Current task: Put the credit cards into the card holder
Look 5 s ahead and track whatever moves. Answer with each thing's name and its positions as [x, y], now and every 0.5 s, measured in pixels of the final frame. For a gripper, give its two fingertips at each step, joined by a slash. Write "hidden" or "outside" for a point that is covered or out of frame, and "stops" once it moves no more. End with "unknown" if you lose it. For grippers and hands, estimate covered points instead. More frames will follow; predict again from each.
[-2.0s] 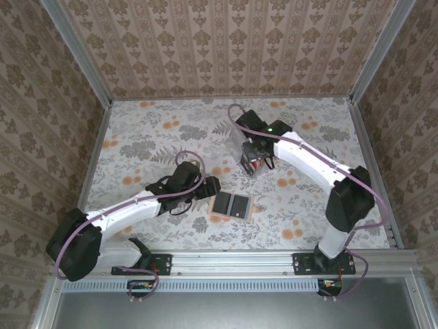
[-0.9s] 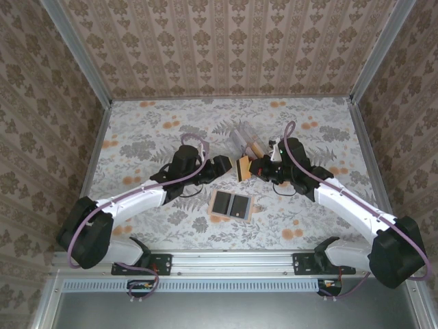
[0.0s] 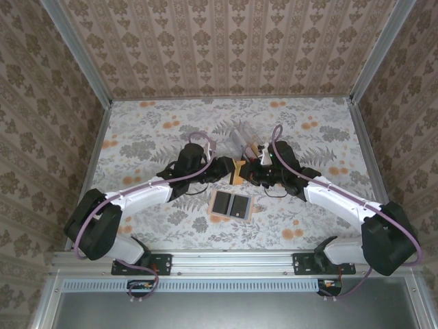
tan card holder wallet: [231, 206] [231, 206] [231, 206] [231, 206] [231, 206] [232, 206] [235, 207] [240, 207] stops
gold card with black stripe: [237, 173] [245, 178] [255, 199] [255, 201] [255, 203] [256, 203] [252, 196] [248, 195] [247, 196] [247, 197] [245, 202]
robot's left gripper: [231, 169]/[236, 166] [222, 174]/[230, 170] [207, 190]/[220, 186] [208, 195]/[221, 192] [210, 199]/[223, 195] [210, 200]/[223, 197] [212, 200]/[223, 198] [218, 203]/[228, 200] [209, 199]/[222, 195] [213, 201]/[225, 197] [214, 203]/[225, 200]
robot's right gripper: [237, 173]/[239, 174] [245, 179]/[246, 179] [256, 200]/[256, 201] [254, 201]/[255, 201] [253, 204]/[253, 204] [254, 204]/[254, 204] [251, 199]/[252, 200] [247, 197]/[248, 197] [247, 198]/[248, 198] [247, 200]/[248, 200] [244, 203]/[245, 204]

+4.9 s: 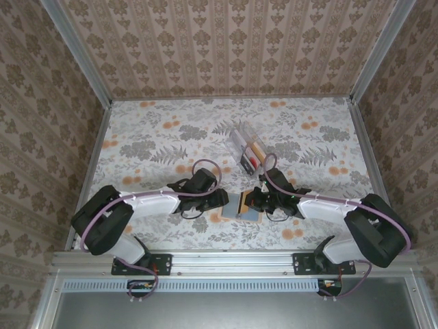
gold card with black stripe: [246, 202] [245, 204] [244, 205] [241, 206] [244, 208] [240, 208] [237, 207] [237, 208] [234, 207] stops
robot's right gripper: [244, 203]/[245, 203] [245, 205]/[245, 205] [243, 206]/[244, 206] [240, 207]/[241, 208] [243, 209]/[244, 210] [237, 208]/[238, 208] [237, 207]/[241, 210] [241, 209]/[245, 211] [238, 207]/[241, 208] stops

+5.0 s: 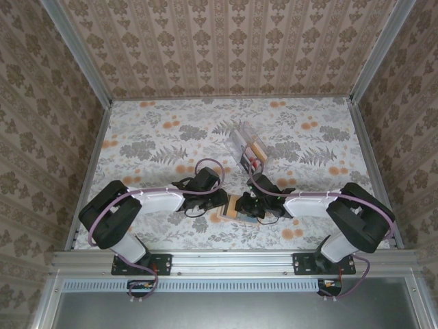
robot's left gripper: [220, 202]/[225, 200] [220, 202]/[225, 200] [220, 204]/[226, 202] [217, 203]/[226, 200] [206, 198]/[217, 193] [199, 194]/[213, 188] [197, 195]/[213, 189] stops
robot's right gripper: [236, 209]/[238, 210] [235, 208]/[238, 209] [250, 188]/[259, 190] [257, 171]/[265, 171] [247, 168]/[254, 166] [245, 165]/[252, 162] [246, 165]/[253, 161] [247, 167]/[253, 163] [248, 164]/[253, 160] [251, 162]/[253, 160] [253, 160]/[253, 160]

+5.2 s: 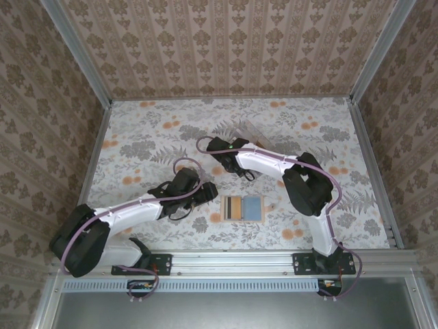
black VIP card: hidden hidden [250, 173] [247, 174] [244, 175] [241, 176] [239, 194] [240, 206] [243, 207] [246, 208] [250, 208]
robot's left gripper: [198, 198]/[214, 192] [201, 195]/[215, 189] [210, 187]/[222, 181] [227, 178]/[234, 172] [232, 173]/[235, 171] [233, 174]/[233, 174] [234, 195]/[234, 195] [234, 202]/[234, 202] [236, 205]/[236, 205] [239, 205]/[239, 205] [243, 205]/[243, 205]
robot's right gripper: [253, 160]/[253, 160] [250, 158]/[251, 158] [255, 169]/[255, 169] [247, 171]/[247, 172] [245, 173]/[246, 173] [247, 176]/[248, 177] [257, 197]/[261, 199] [260, 205]/[264, 206] stops

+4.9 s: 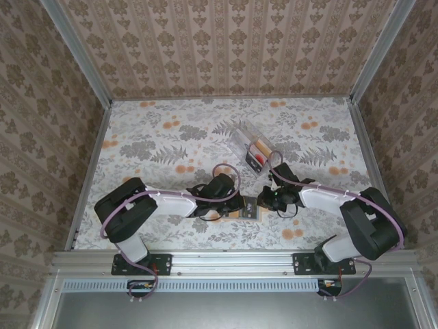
tan card holder wallet: [241, 208] [241, 208] [241, 208] [241, 208] [241, 208] [247, 208] [252, 209] stops
robot's left gripper: [243, 204]/[243, 204] [242, 206]/[247, 204] [230, 201]/[243, 199] [215, 201]/[230, 197] [219, 203]/[232, 200] [232, 196]/[241, 193] [249, 198]/[256, 196] [251, 201]/[259, 198] stops
robot's right gripper: [258, 205]/[260, 205] [258, 204]/[261, 205] [258, 204]/[261, 205] [258, 204]/[261, 205] [258, 204]/[261, 205] [258, 204]/[261, 205] [263, 204]/[267, 206] [273, 204]/[281, 208] [272, 208]/[277, 210] [273, 210]/[276, 211] [275, 211]/[275, 211]

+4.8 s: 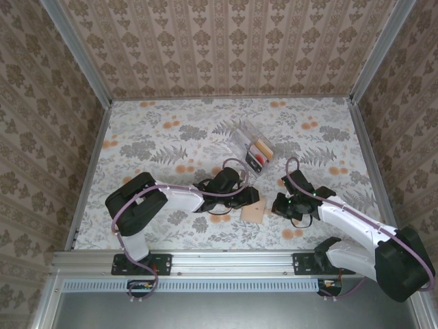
robot's left gripper: [251, 201]/[259, 198] [248, 201]/[258, 199] [237, 199]/[248, 197] [238, 206]/[248, 205] [243, 207]/[250, 206] stops
robot's right gripper: [274, 210]/[276, 211] [273, 211]/[273, 211] [270, 208]/[270, 208] [266, 208]/[266, 208] [262, 208]/[262, 208] [260, 208]/[260, 208] [258, 209]/[258, 209] [256, 209]/[257, 209] [256, 209]/[256, 209] [256, 209]/[256, 209] [254, 205]/[259, 207]

